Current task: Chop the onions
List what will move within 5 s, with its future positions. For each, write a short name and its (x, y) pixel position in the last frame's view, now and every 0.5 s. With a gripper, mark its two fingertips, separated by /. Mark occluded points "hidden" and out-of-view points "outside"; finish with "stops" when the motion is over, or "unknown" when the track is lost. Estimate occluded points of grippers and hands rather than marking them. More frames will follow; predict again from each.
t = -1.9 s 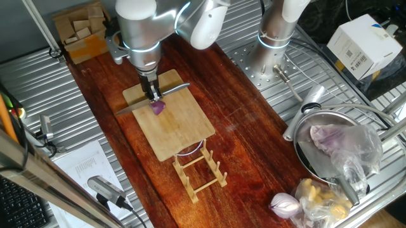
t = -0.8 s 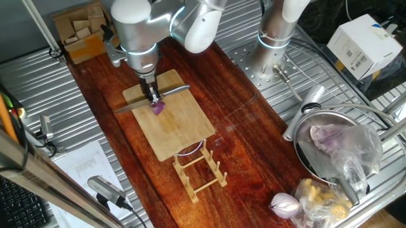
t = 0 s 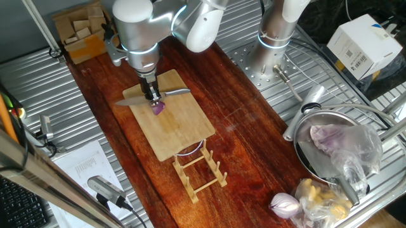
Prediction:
gripper: (153, 104)/(151, 100) (152, 103)/(150, 99) (153, 100)/(151, 96) (153, 99)/(151, 95) (152, 98)/(152, 98) (151, 98)/(151, 98) (151, 97)/(150, 97) (148, 94)/(148, 93) (148, 97)/(148, 97) stops

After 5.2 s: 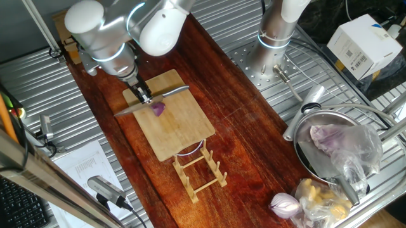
gripper: (149, 101)/(149, 101) (150, 107)/(150, 107) (151, 106)/(151, 106) (152, 105)/(152, 105) stops

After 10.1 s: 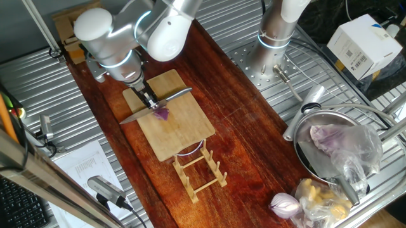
steel kitchen knife: (155, 106) (156, 104) (159, 107) (160, 108) (161, 109) (160, 109) (160, 109) (161, 110) stops
gripper: (155, 106)/(155, 106) (156, 103)/(156, 103) (158, 108)/(158, 108) (160, 108)/(160, 108) (160, 109)/(160, 109) (160, 109)/(160, 109) (160, 109)/(160, 109) (161, 112)/(160, 112) stops

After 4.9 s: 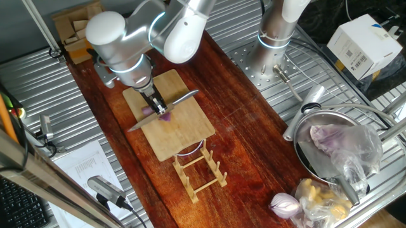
steel kitchen knife: (162, 111) (165, 113) (166, 112) (167, 112) (163, 102) (161, 97) (159, 94) (158, 91) (159, 94) stops
gripper: (162, 111)/(162, 111) (164, 113)/(164, 113) (167, 117)/(167, 117) (167, 114)/(166, 114) (162, 103)/(161, 103) (160, 99)/(160, 99) (158, 96)/(158, 95) (156, 93)/(156, 93) (158, 94)/(158, 94) (161, 101)/(161, 101) (160, 100)/(160, 100)

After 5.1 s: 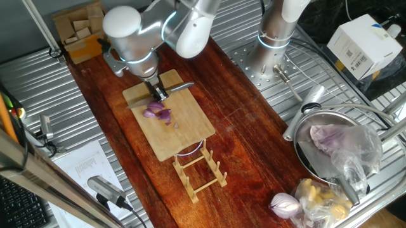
gripper: (160, 100)/(160, 99) (161, 101)/(158, 98) (161, 98)/(158, 94) (155, 99)/(153, 95) (155, 99)/(152, 96) (154, 99)/(152, 96) (154, 99)/(151, 95) (152, 101)/(149, 96) (151, 99)/(150, 98) stops

